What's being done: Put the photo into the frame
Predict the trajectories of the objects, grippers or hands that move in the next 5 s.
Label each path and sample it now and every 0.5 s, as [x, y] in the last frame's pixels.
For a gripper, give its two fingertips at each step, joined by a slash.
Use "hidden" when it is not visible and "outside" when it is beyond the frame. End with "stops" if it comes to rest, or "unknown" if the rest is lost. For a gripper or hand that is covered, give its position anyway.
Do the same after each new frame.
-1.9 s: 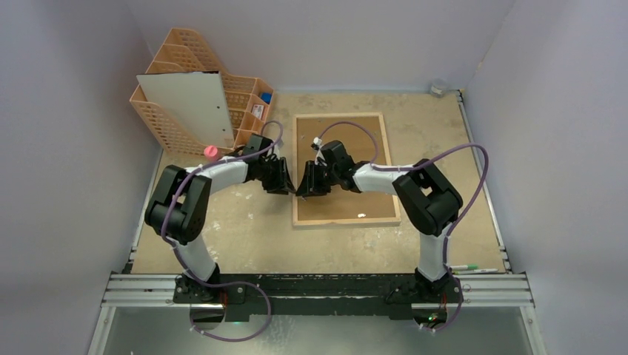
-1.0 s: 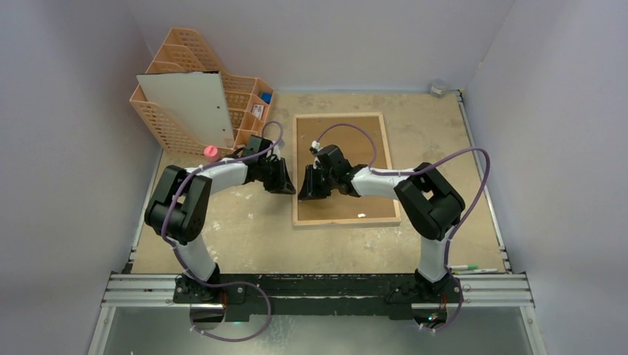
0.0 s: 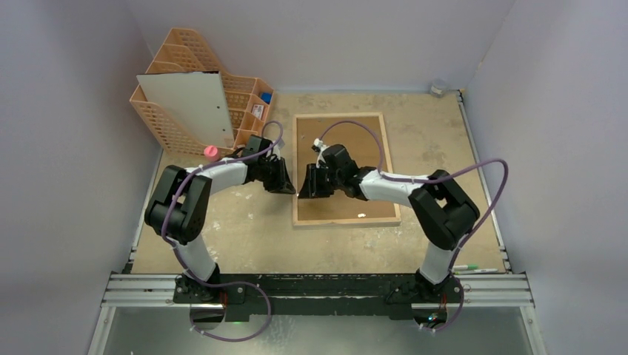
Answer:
robot's left gripper: [292, 191]/[295, 191] [288, 173]/[298, 170] [287, 165]/[294, 163] [291, 164]/[295, 163] [292, 164]/[296, 163] [292, 164]/[296, 163] [291, 165]/[298, 163] [290, 166]/[299, 164] [289, 172]/[298, 169] stops
robot's right gripper: [300, 195]/[305, 195] [319, 155]/[328, 157] [306, 144]/[313, 147] [299, 134]/[305, 137] [293, 134]/[298, 136] [292, 135]/[297, 137] [298, 123]/[305, 126] [368, 131]/[388, 138] [384, 178]/[404, 184] [385, 186]/[401, 190] [388, 189]/[397, 192]

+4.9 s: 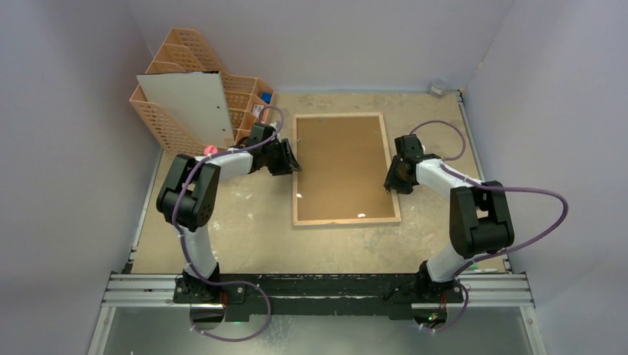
robot's right gripper: [388, 188]/[397, 191] [387, 192]/[398, 196] [387, 191]/[396, 195] [387, 191]/[398, 195] [386, 188]/[396, 193] [389, 189]/[396, 193] [386, 188]/[401, 196] [379, 140]/[396, 147] [374, 137]/[389, 142] [378, 132]/[387, 135] [382, 134]/[386, 135]

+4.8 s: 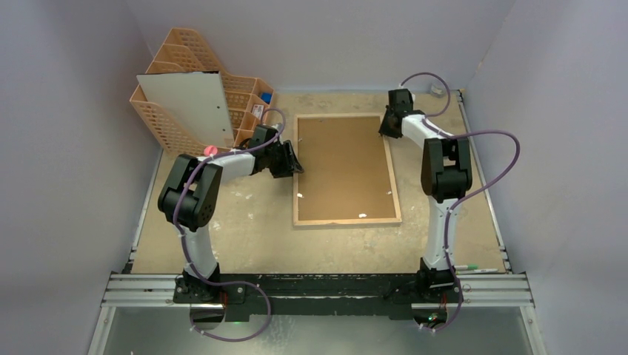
robot's right gripper: [382, 134]/[386, 135] [381, 134]/[389, 137] [373, 112]/[384, 118] [320, 132]/[326, 135] [317, 122]/[323, 125] [317, 118]/[323, 121] [319, 118]/[324, 121] [320, 115]/[325, 119] [318, 114]/[323, 119] stops

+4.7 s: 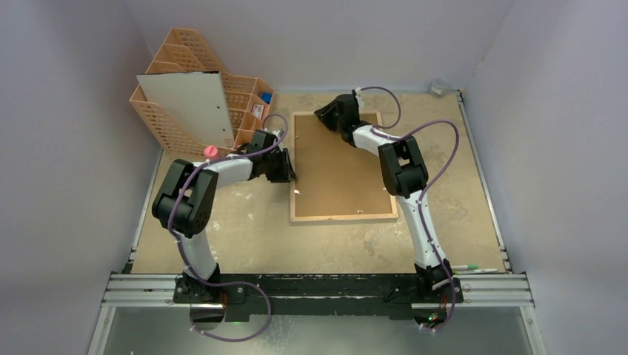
robot's left gripper: [291, 180]/[296, 179] [291, 180]/[296, 179] [291, 180]/[296, 179] [291, 180]/[296, 179] [286, 180]/[296, 178] [279, 180]/[293, 178] [283, 200]/[297, 197] stops
robot's right gripper: [315, 114]/[319, 118] [313, 116]/[316, 119] [314, 114]/[317, 118] [315, 113]/[321, 117] [338, 85]/[347, 91] [370, 120]/[383, 127] [379, 173]/[400, 183] [369, 206]/[386, 222] [362, 200]/[372, 220] [355, 203]/[365, 221] [358, 209]/[367, 224]

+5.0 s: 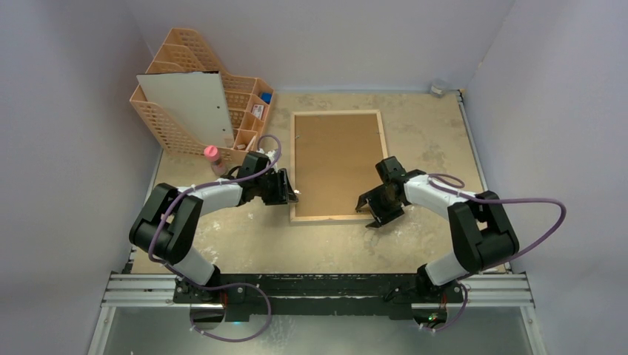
wooden picture frame: [339, 165] [339, 165] [339, 165] [338, 165] [331, 166] [330, 166] [332, 165] [337, 166] [347, 176] stops
robot's left gripper: [287, 201]/[297, 199] [287, 201]/[297, 199] [287, 201]/[296, 199] [287, 201]/[296, 199] [287, 201]/[296, 199] [276, 190]/[292, 186] [275, 175]/[292, 168] [289, 167]/[305, 162] [307, 150]/[321, 147] [312, 141]/[327, 138] [283, 144]/[300, 140]
robot's right gripper: [358, 209]/[367, 224] [361, 213]/[366, 222] [361, 209]/[372, 227] [363, 212]/[371, 222] [361, 207]/[369, 217] [372, 179]/[389, 196] [367, 151]/[388, 161] [365, 163]/[385, 170] [364, 199]/[384, 206] [377, 195]/[400, 207] [372, 135]/[391, 141]

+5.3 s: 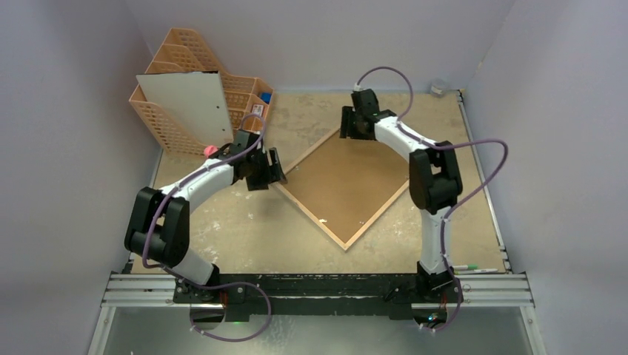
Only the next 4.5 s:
wooden picture frame: [350, 177] [350, 177] [350, 177] [350, 177] [350, 177] [351, 178] [354, 188] stops
robot's left gripper: [268, 186]/[286, 181] [265, 198]/[281, 191] [263, 199]/[279, 193] [264, 198]/[280, 192] [271, 196]/[289, 187] [277, 193]/[295, 184] [281, 181]/[298, 173] [285, 167]/[302, 161] stops
robot's right gripper: [344, 135]/[360, 136] [344, 133]/[357, 130] [343, 128]/[356, 125] [341, 129]/[356, 125] [382, 111]/[403, 116] [383, 132]/[402, 141] [398, 159]/[416, 171] [402, 163]/[422, 174] [404, 160]/[419, 168] [408, 161]/[416, 165]

